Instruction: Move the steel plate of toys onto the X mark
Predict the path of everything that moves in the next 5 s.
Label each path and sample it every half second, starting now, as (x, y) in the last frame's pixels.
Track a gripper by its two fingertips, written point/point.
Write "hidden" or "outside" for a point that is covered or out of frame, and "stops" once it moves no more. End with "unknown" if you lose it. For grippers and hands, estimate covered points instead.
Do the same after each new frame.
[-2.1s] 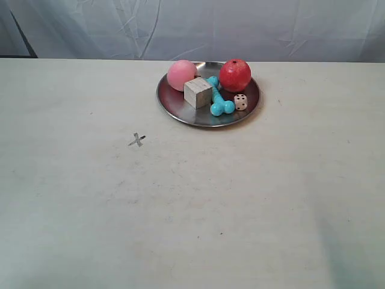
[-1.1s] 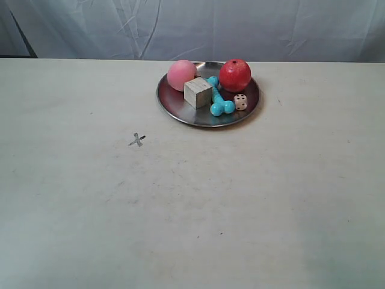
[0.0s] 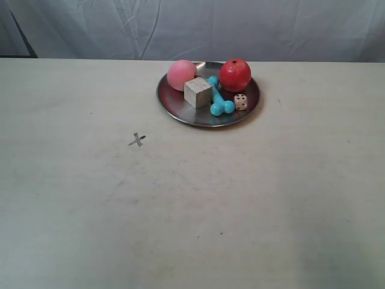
robot's left gripper: outside outside (70, 34)/(70, 34) (85, 37)/(86, 37) (105, 27)/(105, 27) (133, 53)/(133, 52) (131, 70)/(137, 64) (146, 99)/(153, 92) (157, 96)/(163, 88) (162, 99)/(169, 91) (164, 95)/(165, 94)
robot's right gripper: outside (316, 65)/(316, 65) (276, 87)/(276, 87) (270, 91)/(271, 91) (273, 74)/(273, 74) (277, 68)/(277, 68) (268, 71)/(278, 84) (264, 87)/(273, 100) (255, 90)/(265, 103) (247, 95)/(256, 107) (248, 98)/(256, 108)

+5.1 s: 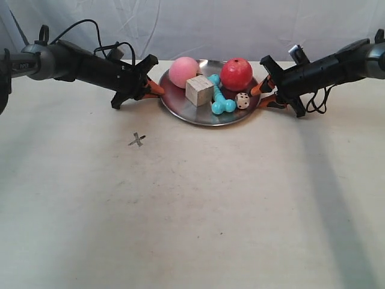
round steel plate: (210, 93) (210, 93) (209, 95) (208, 91) (204, 85) (190, 84) (163, 98) (127, 125) (119, 138) (114, 144) (112, 141)
pink toy peach: (184, 73) (184, 73) (183, 75) (182, 70) (177, 62) (163, 60) (133, 77) (91, 109) (83, 124) (77, 131) (77, 128)
red toy apple: (236, 74) (237, 74) (237, 76) (237, 71) (234, 65) (223, 65) (197, 81) (163, 111) (154, 124) (147, 130) (145, 126)
wooden cube: (200, 90) (200, 91) (199, 93) (197, 89) (192, 83) (177, 83) (149, 101) (113, 133) (104, 148) (98, 155) (97, 152)
turquoise toy bone: (219, 95) (219, 96) (218, 97) (217, 93) (213, 88) (199, 88) (173, 102) (139, 129) (130, 142) (124, 148) (122, 144)
small wooden die: (242, 101) (244, 101) (244, 103) (245, 99) (241, 96) (227, 98) (203, 113) (171, 140) (162, 153) (156, 158) (153, 154)
robot's left gripper: (164, 95)/(165, 94) (164, 95)/(165, 94) (163, 98)/(164, 97) (163, 96)/(164, 95) (158, 92)/(159, 91) (140, 85)/(141, 84) (110, 103)/(111, 102) (68, 147)/(70, 146) (57, 169)/(61, 168) (52, 166)/(56, 165) (48, 162)/(63, 158)
robot's right gripper: (248, 99)/(257, 109) (255, 107)/(255, 108) (253, 106)/(254, 107) (255, 102)/(255, 103) (253, 96)/(254, 97) (235, 105)/(235, 106) (214, 109)/(215, 109) (184, 134)/(186, 134) (177, 150)/(178, 151) (172, 149)/(173, 150) (170, 146)/(171, 146)

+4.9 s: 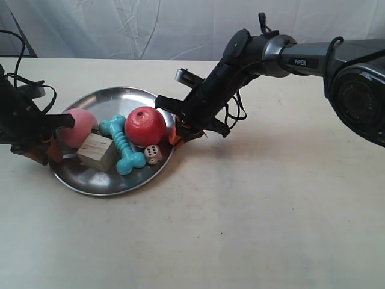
pink toy peach: (77, 128) (83, 117) (93, 109) (102, 109) stops
robot's left gripper: (48, 162)/(62, 158) (48, 160)/(63, 156) (47, 163)/(62, 159) (51, 113)/(51, 113) outside outside outside outside outside outside outside
robot's right gripper: (170, 146)/(172, 147) (164, 145)/(180, 150) (170, 131)/(189, 137) (216, 106)/(216, 106) (284, 35)/(285, 35) outside outside outside outside outside outside

